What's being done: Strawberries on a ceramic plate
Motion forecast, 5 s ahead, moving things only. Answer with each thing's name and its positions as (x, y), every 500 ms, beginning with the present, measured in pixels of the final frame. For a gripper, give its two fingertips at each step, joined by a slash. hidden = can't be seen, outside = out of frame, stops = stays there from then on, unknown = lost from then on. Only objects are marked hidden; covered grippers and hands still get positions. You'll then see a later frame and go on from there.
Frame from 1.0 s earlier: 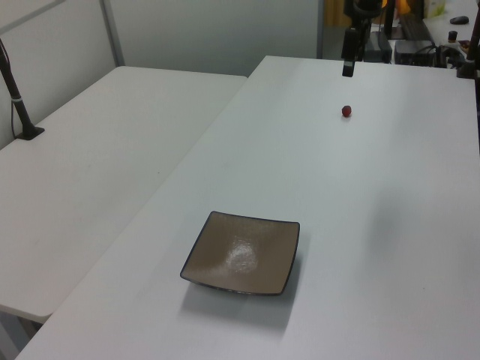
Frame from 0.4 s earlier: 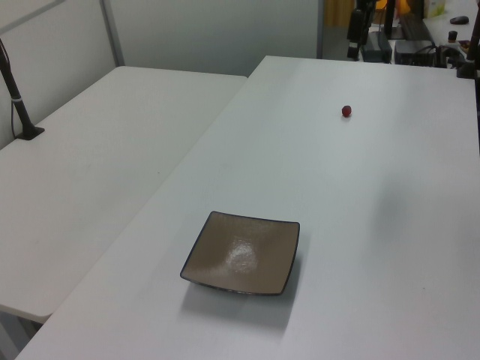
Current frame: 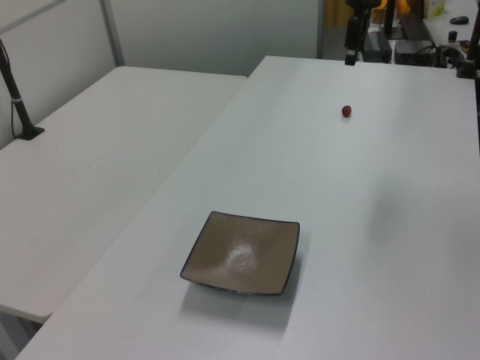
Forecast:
red strawberry: (347, 111) (347, 111) (347, 111) (347, 111) (347, 111) (347, 111) (346, 110) (344, 106) (338, 86) (325, 60) (303, 78)
black two-finger gripper: (349, 64)/(359, 51) (344, 72)/(354, 60) (333, 84)/(343, 69) (334, 81)/(346, 68) (339, 88)/(352, 75) (346, 104)/(358, 90) (340, 116)/(351, 103) (340, 112)/(348, 104) (333, 92)/(339, 86) (321, 67)/(326, 61) (299, 85)/(304, 78)

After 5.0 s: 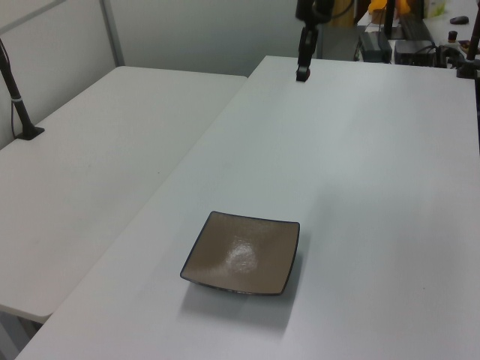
red strawberry: (305, 74) (286, 124) (270, 181) (257, 221) (249, 246) (253, 257) (249, 254) (253, 259) stops
black two-finger gripper: (301, 80)/(306, 74) (283, 132)/(287, 125) (267, 189)/(271, 181) (254, 229)/(258, 220) (246, 254)/(250, 245) (245, 258)/(252, 243) (242, 244)/(251, 227) (263, 173)/(271, 152) (323, 95)/(333, 73) (361, 62)/(368, 44) (380, 47)/(386, 31)

